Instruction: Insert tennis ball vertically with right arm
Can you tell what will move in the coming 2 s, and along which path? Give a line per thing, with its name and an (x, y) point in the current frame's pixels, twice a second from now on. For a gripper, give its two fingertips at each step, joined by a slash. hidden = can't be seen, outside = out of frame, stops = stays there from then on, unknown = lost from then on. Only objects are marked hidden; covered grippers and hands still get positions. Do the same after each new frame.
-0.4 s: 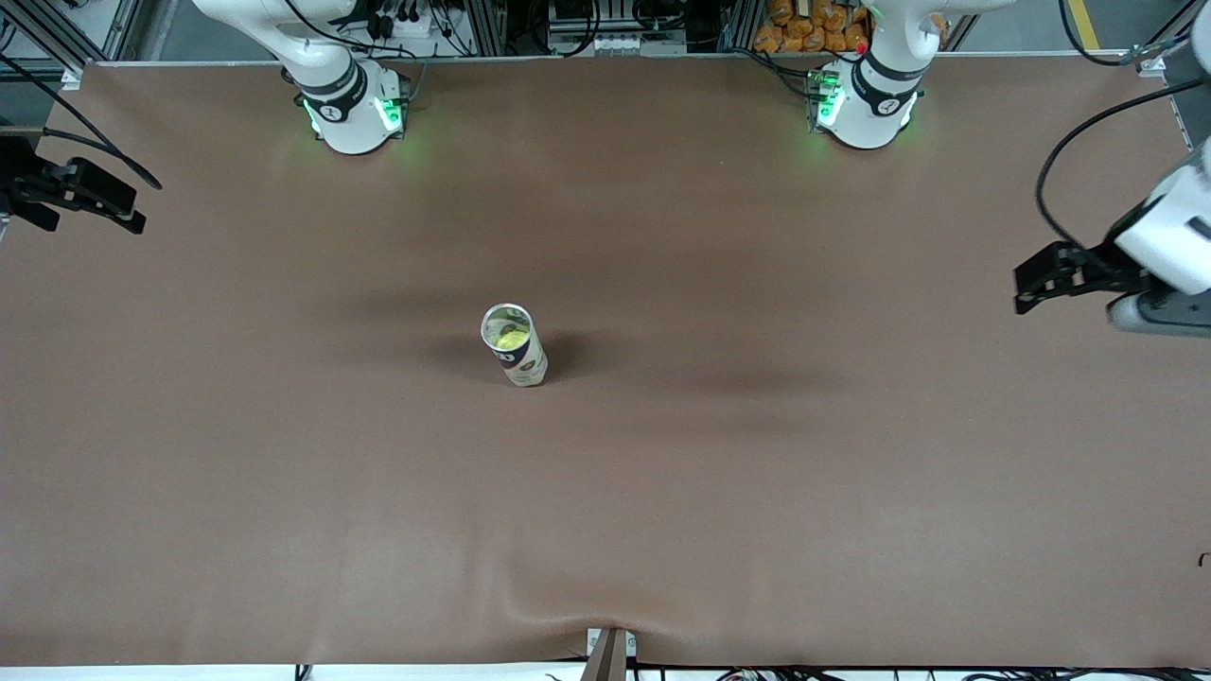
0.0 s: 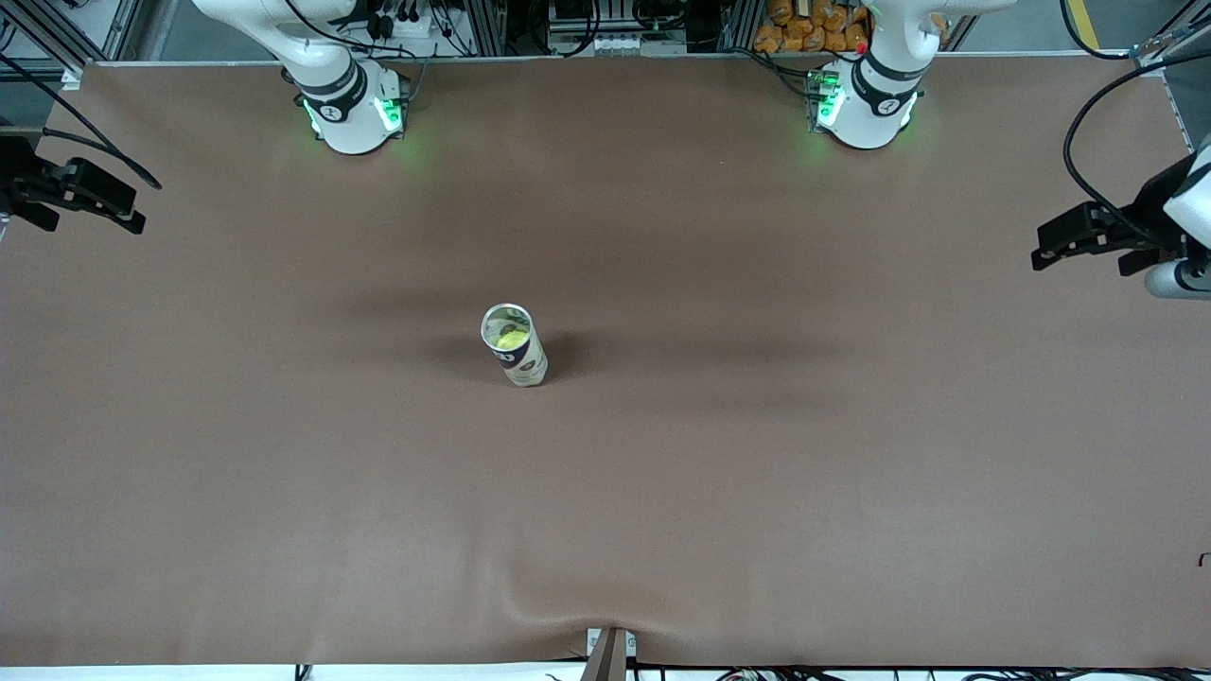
robot's left gripper: (1039, 265)/(1120, 268) (1020, 218)/(1102, 223) (1020, 199)/(1102, 200) (1037, 191)/(1122, 183) (1042, 196)/(1128, 187)

